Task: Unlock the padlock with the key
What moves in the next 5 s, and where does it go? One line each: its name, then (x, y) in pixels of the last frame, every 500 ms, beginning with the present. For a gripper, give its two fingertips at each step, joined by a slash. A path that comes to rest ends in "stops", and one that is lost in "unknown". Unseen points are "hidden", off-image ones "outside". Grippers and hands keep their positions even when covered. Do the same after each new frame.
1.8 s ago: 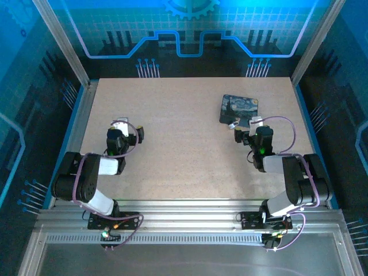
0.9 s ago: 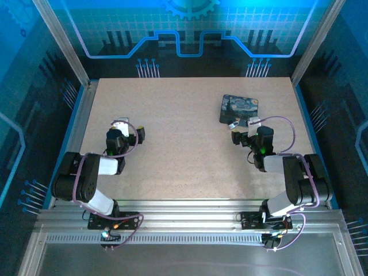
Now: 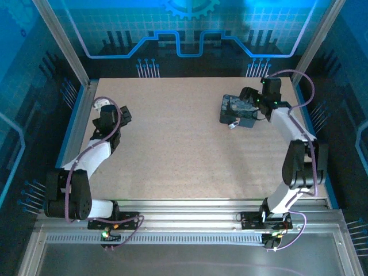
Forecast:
blue painted tin box: (239, 111) (239, 111) (231, 109) (190, 123) (183, 126) stops
small silver padlock: (233, 125) (233, 125) (229, 124) (198, 139) (190, 144) stops
small keys on a ring: hidden (95, 170) (95, 170) (95, 170) (95, 170) (96, 170) (97, 169) (102, 163) hidden (114, 152) (114, 152)
robot's left gripper: (103, 118)/(122, 110) (117, 122)/(137, 116) (121, 118)/(141, 114) (136, 120)/(155, 118) (113, 141)/(130, 130) (90, 170)/(96, 162) (94, 173)/(98, 167) (98, 166)/(99, 165) (142, 139)/(142, 139) (142, 147)/(152, 142) (110, 151)/(118, 144)
robot's right gripper: (245, 94)/(260, 100) (246, 108)/(262, 115) (236, 108)/(248, 110) (198, 121)/(209, 119) (193, 118)/(205, 119) (190, 124)/(202, 124) (188, 127)/(199, 127) (188, 125)/(198, 125) (196, 126)/(206, 128) (210, 125)/(220, 127) (201, 131)/(212, 131)

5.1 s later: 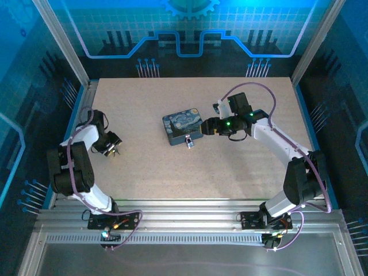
small keys on a ring: (114, 152) (115, 150) (115, 149) (116, 148) (124, 148) (134, 147) (144, 147) hidden (224, 170) stops
robot's left gripper: (112, 151)/(118, 145) (115, 148)/(117, 147) (116, 144)/(116, 144) (108, 143)/(116, 138) (114, 146)/(119, 144) (122, 146)/(122, 146) (144, 145)/(144, 145) (204, 158)/(204, 158) (215, 162)/(224, 164) (188, 154)/(197, 154) (184, 158)/(193, 158)
robot's right gripper: (201, 130)/(212, 131) (202, 131)/(212, 131) (202, 130)/(213, 130) (203, 129)/(213, 130) (204, 129)/(214, 129) (204, 130)/(214, 130) (206, 131)/(216, 131) (232, 134)/(242, 140) (238, 138)/(247, 144) (222, 158)/(230, 161) (221, 167)/(228, 169)

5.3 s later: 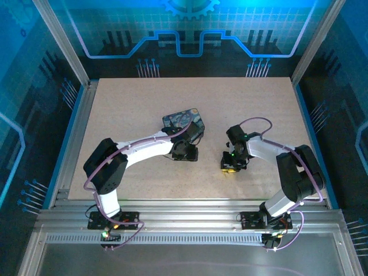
small keys on a ring: (225, 171) (217, 167) (210, 156) (209, 155) (208, 159) (207, 159) (206, 157) (203, 156) (200, 154) (199, 150) (199, 146)
robot's left gripper: (183, 157)/(193, 158) (184, 157)/(193, 157) (197, 161)/(203, 161) (203, 158)/(206, 157) (208, 156)/(211, 156) (204, 156)/(207, 157) (206, 158)/(206, 158) (199, 158)/(199, 158) (197, 156)/(197, 156) (195, 148)/(195, 148) (195, 146)/(195, 146)
robot's right gripper: (223, 169)/(228, 170) (217, 163)/(217, 164) (211, 153)/(211, 153) (211, 153)/(211, 153) (210, 155)/(210, 155) (208, 155)/(208, 155) (208, 154)/(208, 155) (212, 141)/(217, 146) (205, 136)/(207, 138) (203, 142)/(204, 145) (199, 144)/(200, 147)

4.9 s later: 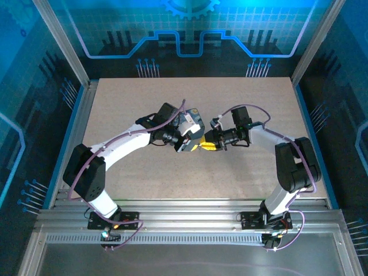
small keys on a ring: (199, 146) (198, 147) (197, 147) (197, 146) (197, 146) (196, 142) (195, 138) (194, 137) (195, 142) (195, 147) (195, 146)
robot's left gripper: (195, 147)/(195, 147) (195, 148)/(195, 148) (194, 148)/(194, 148) (194, 148)/(194, 148) (194, 148)/(194, 148) (185, 138)/(190, 142) (188, 139)/(194, 137) (192, 137)/(194, 136) (192, 141)/(192, 141) (194, 147)/(194, 147) (194, 146)/(194, 146)
robot's right gripper: (200, 143)/(201, 146) (198, 146)/(199, 148) (200, 142)/(202, 145) (199, 143)/(200, 146) (197, 145)/(198, 146) (200, 144)/(200, 144) (198, 136)/(198, 136) (195, 134)/(195, 134) (198, 135)/(200, 138) (202, 137)/(203, 138) (200, 141)/(200, 142)

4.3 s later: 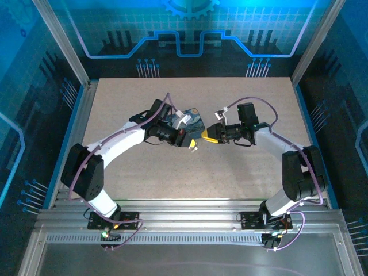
small keys on a ring: (195, 148) (195, 147) (195, 146) (196, 145) (198, 143) (200, 141) (203, 140) (214, 134) (220, 130) (221, 135) (216, 137)
robot's left gripper: (194, 144)/(194, 144) (194, 147)/(194, 147) (194, 144)/(194, 144) (194, 142)/(194, 142) (193, 142)/(193, 142) (187, 135)/(190, 136) (176, 143)/(186, 140) (184, 143)/(194, 140) (185, 143)/(193, 140) (186, 144)/(190, 143) (183, 135)/(186, 132)
robot's right gripper: (202, 135)/(204, 138) (201, 140)/(202, 140) (198, 141)/(198, 141) (196, 140)/(197, 141) (196, 141)/(196, 141) (200, 141)/(200, 141) (203, 139)/(203, 139) (217, 129)/(217, 129) (220, 129)/(220, 129) (221, 130)/(221, 130) (215, 144)/(215, 144)

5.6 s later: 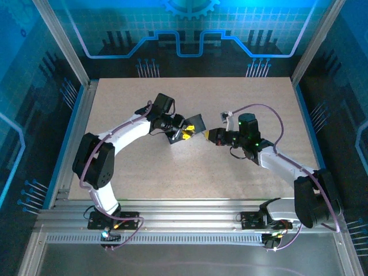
small keys on a ring: (205, 135) (202, 134) (201, 134) (199, 134) (198, 134) (198, 134) (197, 134) (195, 133) (194, 133) stops
robot's right gripper: (206, 134)/(206, 134) (202, 134)/(202, 134) (202, 134)/(202, 134) (200, 134)/(200, 134) (199, 134)/(199, 134) (198, 134)/(198, 134) (198, 133)/(198, 133) (197, 133)/(197, 133) (196, 133)/(196, 133) (194, 132)/(194, 132) (193, 132)/(193, 132)

